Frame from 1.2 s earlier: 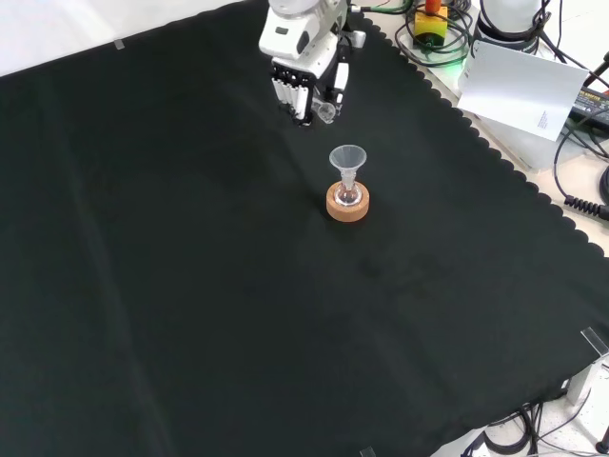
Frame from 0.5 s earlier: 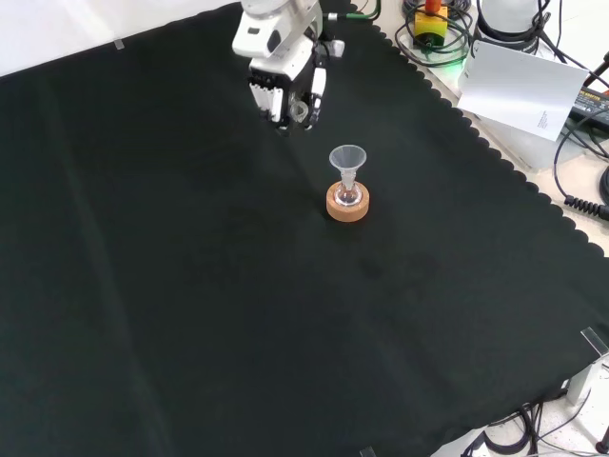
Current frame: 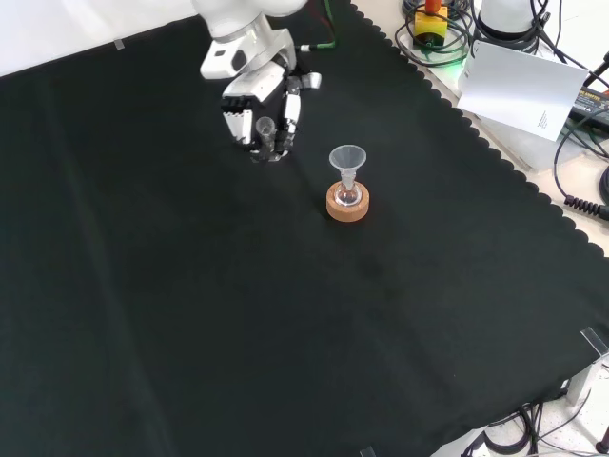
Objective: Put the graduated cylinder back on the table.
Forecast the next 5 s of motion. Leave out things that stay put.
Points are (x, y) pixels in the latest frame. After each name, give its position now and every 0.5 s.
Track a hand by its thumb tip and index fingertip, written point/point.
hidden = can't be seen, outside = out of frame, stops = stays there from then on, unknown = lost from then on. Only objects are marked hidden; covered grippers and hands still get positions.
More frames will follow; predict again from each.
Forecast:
clear graduated cylinder: (267, 139) (251, 157) (243, 173) (233, 188) (229, 196) (227, 197) (226, 200) (225, 199) (223, 197) stops
white five-fingered robot hand: (276, 155)/(257, 154) (260, 172)/(240, 171) (251, 185)/(231, 184) (242, 199)/(221, 199) (237, 207)/(215, 207) (236, 207)/(214, 207) (236, 208)/(214, 208) (235, 207)/(211, 207) (234, 201)/(207, 204) (231, 196)/(187, 204) (231, 188)/(170, 194)

